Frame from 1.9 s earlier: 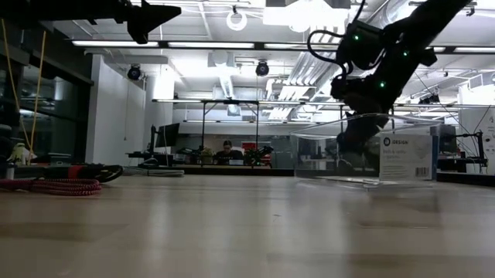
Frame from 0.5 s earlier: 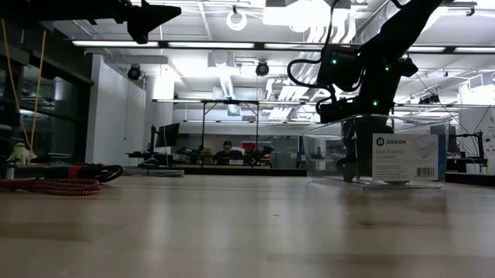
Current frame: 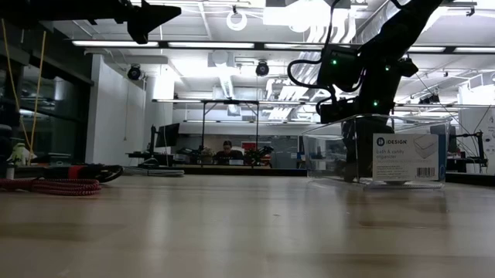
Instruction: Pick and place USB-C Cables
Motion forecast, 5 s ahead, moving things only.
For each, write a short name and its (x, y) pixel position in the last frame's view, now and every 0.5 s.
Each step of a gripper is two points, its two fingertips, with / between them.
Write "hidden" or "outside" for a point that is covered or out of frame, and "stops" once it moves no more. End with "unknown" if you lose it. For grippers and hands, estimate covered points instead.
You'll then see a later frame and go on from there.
robot's left gripper: (180, 8)/outside (180, 8)/outside (180, 8)/outside (180, 9)/outside (180, 11)/outside (180, 14)/outside (164, 101)/(179, 98) (161, 141)/(173, 142) (153, 159)/(162, 159) (155, 174)/(163, 176) (155, 174)/(163, 177)
robot's right gripper: (348, 177)/(347, 176) (347, 174)/(347, 171) (342, 138)/(343, 137) (316, 75)/(317, 80) (310, 33)/(309, 41) (310, 31)/(309, 39) (309, 31)/(309, 39) (310, 38)/(309, 45) stops

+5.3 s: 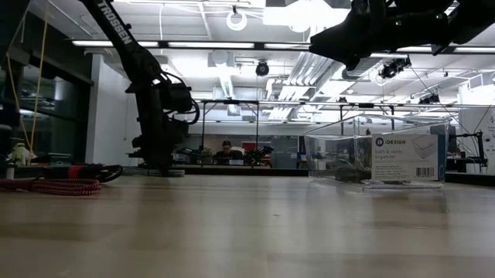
gray braided coiled cable: (152, 171) (160, 169) (203, 128) (212, 49) (210, 47) (210, 46) (226, 35) (246, 31) (255, 25) (271, 28) (282, 32)
robot's left gripper: (156, 174)/(163, 176) (173, 168)/(174, 168) (221, 116)/(221, 116) (217, 35)/(217, 35) (215, 31)/(215, 31) (215, 31)/(215, 31) (225, 19)/(225, 19) (260, 10)/(260, 10) (260, 2)/(260, 2) (276, 6)/(276, 6) (287, 6)/(287, 6)
robot's right gripper: (310, 41)/(310, 49) (310, 41)/(310, 49) (311, 45)/(310, 53) (311, 45)/(310, 53) (311, 45)/(310, 53) (311, 45)/(310, 53) (291, 53)/(292, 61) (261, 30)/(257, 43) (257, 27)/(255, 38) (258, 17)/(255, 29) (258, 22)/(255, 33)

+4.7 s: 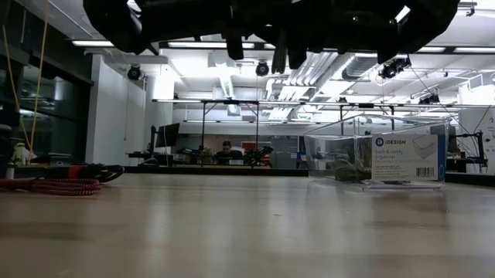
gray braided coiled cable: (282, 32) (282, 32) (281, 34) (282, 37) (311, 43) (324, 47) (332, 49) (332, 49) (332, 49) (337, 55) (350, 70)
robot's left gripper: (287, 5)/(287, 5) (287, 6)/(287, 6) (287, 7)/(287, 7) (278, 18)/(279, 6) (215, 11)/outside (187, 5)/outside stops
robot's right gripper: (259, 20)/(255, 32) (258, 22)/(255, 33) (257, 29)/(256, 30) (257, 31)/(257, 32) (284, 49)/(284, 49) (309, 53)/(309, 53) (310, 55)/(310, 55) (310, 55)/(310, 56) (310, 56)/(310, 56) (310, 57)/(310, 57) (329, 65)/(329, 65)

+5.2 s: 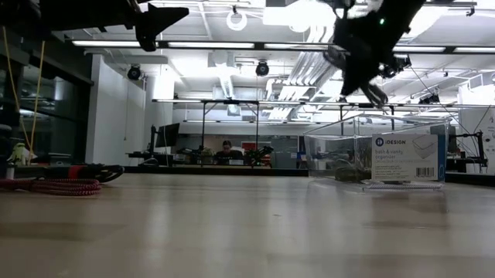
gray braided coiled cable: (356, 76) (363, 113) (370, 135) (364, 148) (359, 160) (354, 171) (352, 177) stops
robot's left gripper: (188, 9)/outside (188, 9)/outside (188, 9)/outside (187, 13)/outside (187, 13)/outside (188, 14)/outside (188, 15)/outside (188, 18)/outside (188, 19)/(186, 1) (188, 20)/(186, 3) (187, 22)/(185, 5)
robot's right gripper: (345, 93)/(346, 93) (354, 131)/(355, 131) (361, 155)/(361, 155) (360, 156)/(361, 156) (359, 155)/(362, 156) (356, 154)/(364, 157) (346, 118)/(353, 123) (342, 35)/(342, 48) (337, 21)/(333, 33) (337, 6)/(333, 20) (337, 7)/(333, 23)

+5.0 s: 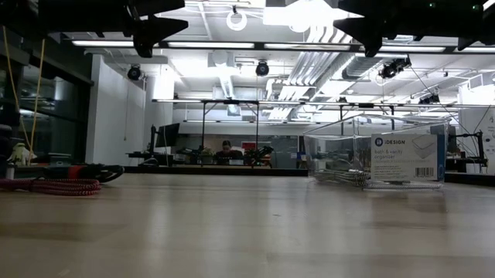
black coiled cable with red strap: (76, 173) (76, 173) (76, 173) (76, 173) (76, 173) (74, 172) (73, 170) (78, 167) (82, 162) (110, 136) (144, 94)
robot's left gripper: (187, 22)/(185, 5) (182, 36)/(179, 20) (173, 59)/(167, 45) (90, 118)/(79, 107) (85, 149)/(77, 147) (83, 169)/(78, 175) (74, 181)/(64, 188) (70, 183)/(66, 185) (86, 173)/(86, 173) (93, 156)/(93, 156) (205, 24)/(205, 24)

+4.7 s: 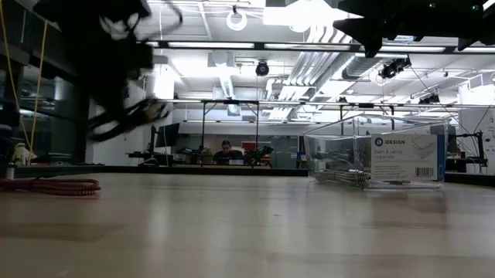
black coiled cable with red strap: (128, 120) (155, 77) (182, 35) (200, 7) (205, 5) (244, 16) (253, 18) stops
robot's left gripper: (127, 132)/(127, 132) outside (210, 5)/(210, 5) (210, 2)/(210, 2) (214, 1)/(214, 1) (253, 17)/(253, 16) (264, 12)/(263, 11) (262, 16)/(262, 16) (262, 21)/(262, 21) (263, 23)/(262, 19) (263, 25)/(259, 8)
robot's right gripper: (337, 8)/(333, 23) (337, 8)/(333, 23) (336, 10)/(333, 25) (336, 11)/(333, 27) (323, 25)/(320, 41) (298, 39)/(293, 56) (264, 38)/(259, 62) (246, 14)/(238, 47) (241, 17)/(238, 41) (240, 36)/(239, 39) (241, 38)/(241, 40)

